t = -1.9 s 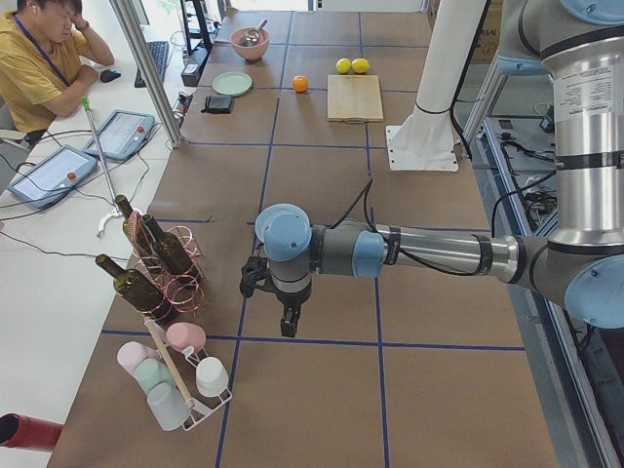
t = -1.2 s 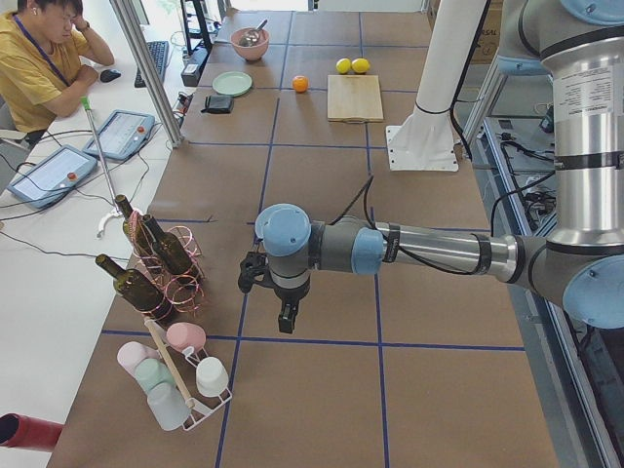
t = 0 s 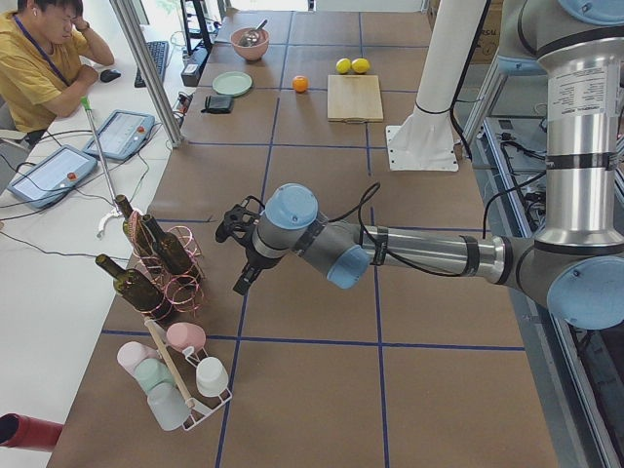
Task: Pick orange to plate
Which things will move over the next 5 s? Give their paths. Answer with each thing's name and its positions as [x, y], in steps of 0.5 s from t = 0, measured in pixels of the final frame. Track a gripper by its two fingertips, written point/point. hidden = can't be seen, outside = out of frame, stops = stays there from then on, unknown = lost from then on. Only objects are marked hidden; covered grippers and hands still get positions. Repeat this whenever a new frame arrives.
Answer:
light blue plate: hidden hidden [281, 224] [280, 224] [279, 224] [277, 204] [275, 170] [279, 149] [283, 147] [287, 144] hidden
robot's left gripper: [241, 287]/[260, 259] [254, 276]/[270, 250] [274, 268]/[276, 248] [277, 257]/[277, 240] [278, 249]/[278, 244] [280, 229]/[280, 229] [273, 189]/[273, 188] [282, 162]/[282, 161] [289, 158]/[288, 154] [290, 163]/[291, 144] [266, 189]/[277, 171]

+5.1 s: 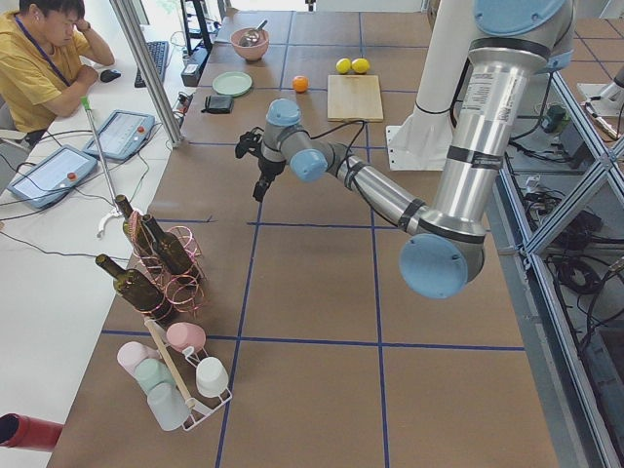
robot's left gripper: [259, 203]/[271, 184] [247, 285]/[261, 258] [276, 353]/[287, 318] [288, 357]/[296, 321] [288, 355]/[296, 319] [287, 354]/[296, 318] [286, 353]/[295, 317] stops
robot's right gripper: [312, 15]/[308, 8] [310, 14]/[306, 8] [305, 15]/[299, 9] [301, 33]/[296, 26] [300, 69]/[296, 60] [304, 85]/[299, 75] [304, 89]/[300, 79] [300, 93]/[296, 82] stops

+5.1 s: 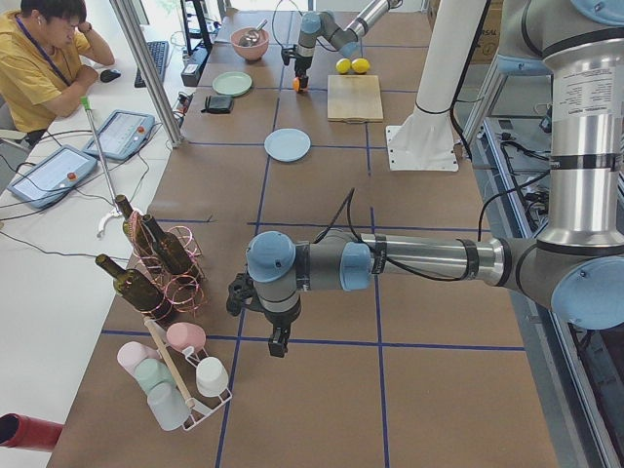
orange: [300, 84] [294, 93] [291, 106] [291, 121] [291, 136] [291, 142] stops
robot's left gripper: [283, 349]/[292, 314] [283, 349]/[292, 313] [282, 349]/[292, 313] [282, 349]/[292, 313] [283, 349]/[292, 314] [283, 349]/[292, 314] [283, 349]/[292, 314] [284, 351]/[293, 315] [285, 349]/[294, 313] [287, 339]/[295, 303] [285, 337]/[294, 301]
robot's right gripper: [300, 95]/[297, 85] [292, 102]/[290, 92] [285, 126]/[287, 114] [284, 143]/[287, 130] [287, 150]/[289, 136] [287, 152]/[290, 139] [285, 152]/[288, 136] [271, 124]/[273, 109] [273, 64]/[270, 52] [286, 35]/[280, 24] [304, 22]/[303, 11]

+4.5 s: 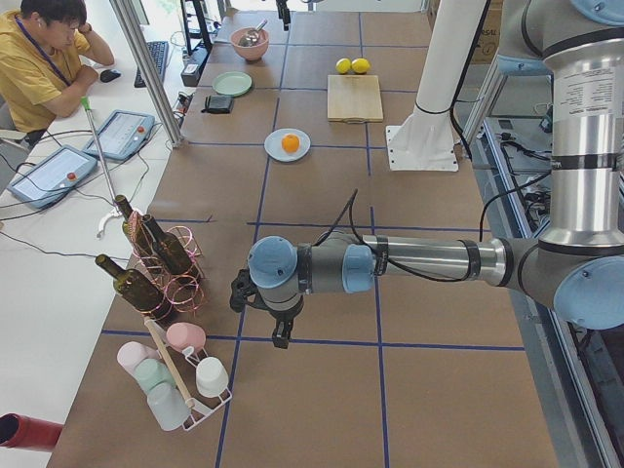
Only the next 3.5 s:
robot's right gripper: [287, 34]/[282, 24] [305, 21]/[304, 11] [318, 19]/[317, 9] stops

